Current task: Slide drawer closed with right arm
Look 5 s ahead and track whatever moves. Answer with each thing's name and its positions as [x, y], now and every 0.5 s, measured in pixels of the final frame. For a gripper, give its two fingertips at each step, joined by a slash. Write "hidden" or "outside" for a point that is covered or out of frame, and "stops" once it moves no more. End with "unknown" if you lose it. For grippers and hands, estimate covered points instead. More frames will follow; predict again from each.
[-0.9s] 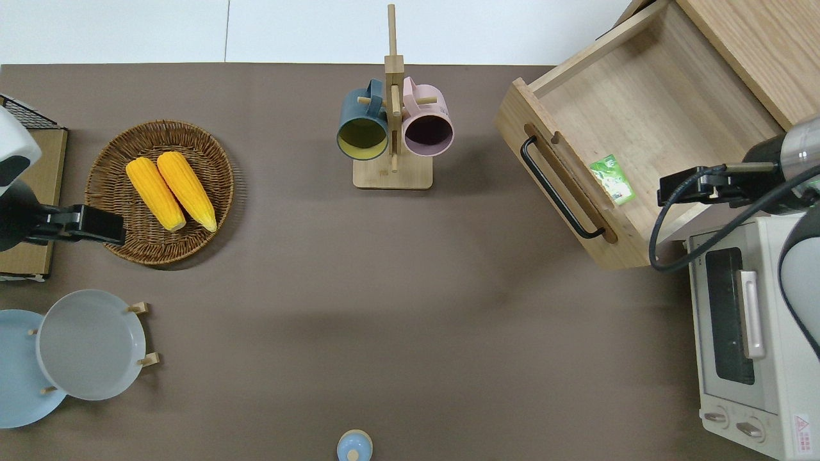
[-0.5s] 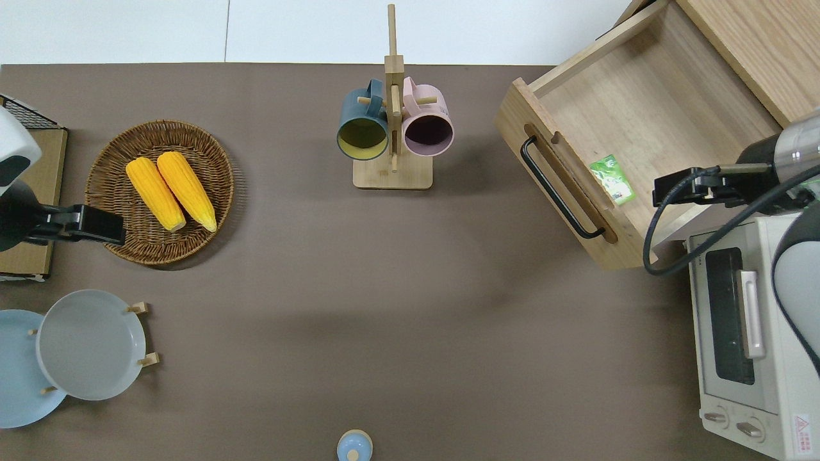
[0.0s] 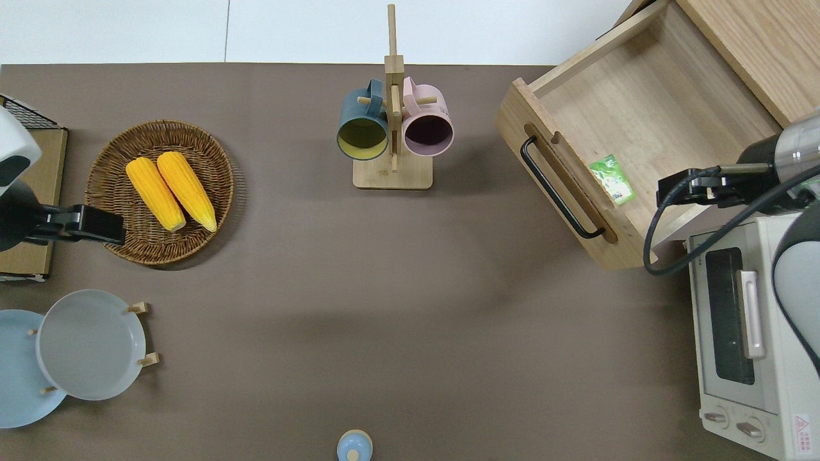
wooden drawer with black handle: [637, 138] [637, 138] [637, 138] [637, 138] [637, 138] [637, 138] [637, 138] [637, 138] [637, 138] [640, 136] [658, 124]
right gripper: [659, 184]/[657, 200] [684, 183]/[684, 199] [660, 191]/[660, 205] [633, 199]/[633, 212] [594, 216]/[596, 229] [556, 222]/[561, 234] [543, 207]/[551, 219] [549, 196]/[558, 208] [555, 185]/[564, 198] [562, 177]/[571, 190] [581, 164]/[590, 177]

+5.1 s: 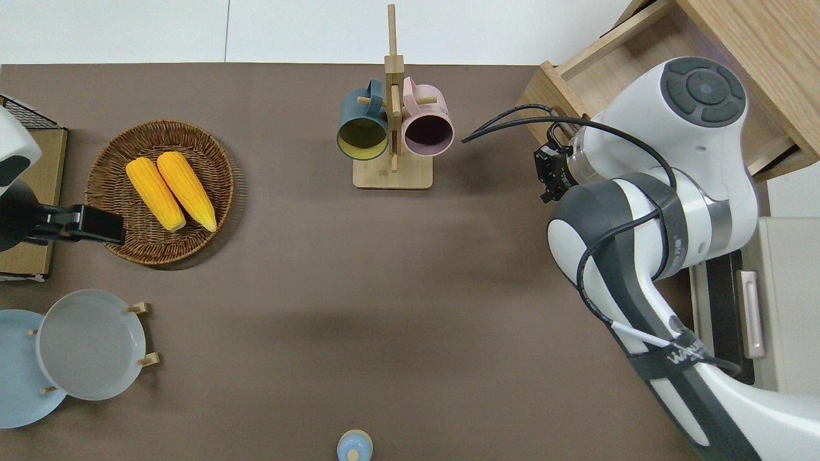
wooden drawer with black handle: [665, 120] [696, 100] [731, 76] [752, 62] [765, 52] stops
right gripper: [588, 160]/[597, 173] [619, 140]/[628, 152] [655, 117]/[664, 129] [677, 103]/[686, 115] [692, 94]/[701, 107] [693, 96]/[702, 109] [685, 113]/[693, 126] [674, 136]/[680, 149] [677, 166]/[681, 179] [665, 190]/[667, 203] [642, 200]/[642, 215]

